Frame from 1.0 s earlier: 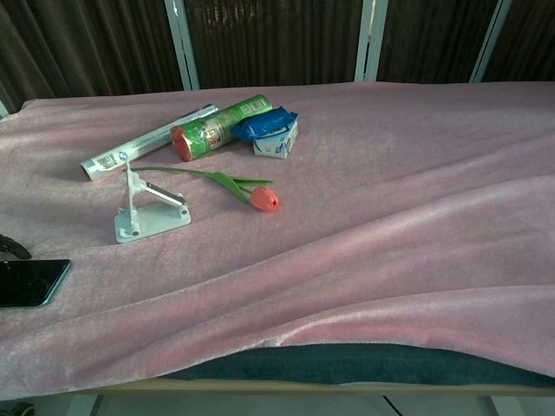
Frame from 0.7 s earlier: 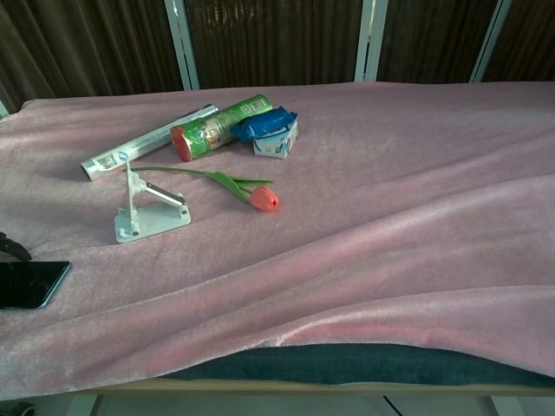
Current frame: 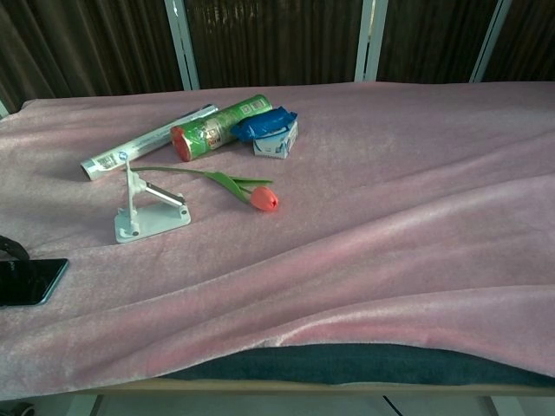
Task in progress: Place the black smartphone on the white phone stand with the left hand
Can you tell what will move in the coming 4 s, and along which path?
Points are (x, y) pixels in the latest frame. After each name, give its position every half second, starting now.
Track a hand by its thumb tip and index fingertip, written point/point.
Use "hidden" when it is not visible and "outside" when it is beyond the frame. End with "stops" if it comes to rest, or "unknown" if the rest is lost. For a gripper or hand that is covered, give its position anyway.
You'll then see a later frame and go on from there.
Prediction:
black smartphone: (19, 283) (8, 237) hidden (27, 117) (65, 119) (108, 142) (124, 159) (128, 169) (131, 174)
left black robot hand: (0, 309)/(27, 259) outside (0, 178)/(3, 138) (30, 145)/(50, 113) (73, 142)/(83, 115) (114, 162)/(121, 134) (128, 178)/(131, 148) (132, 189)/(134, 159) (136, 196)/(140, 167)

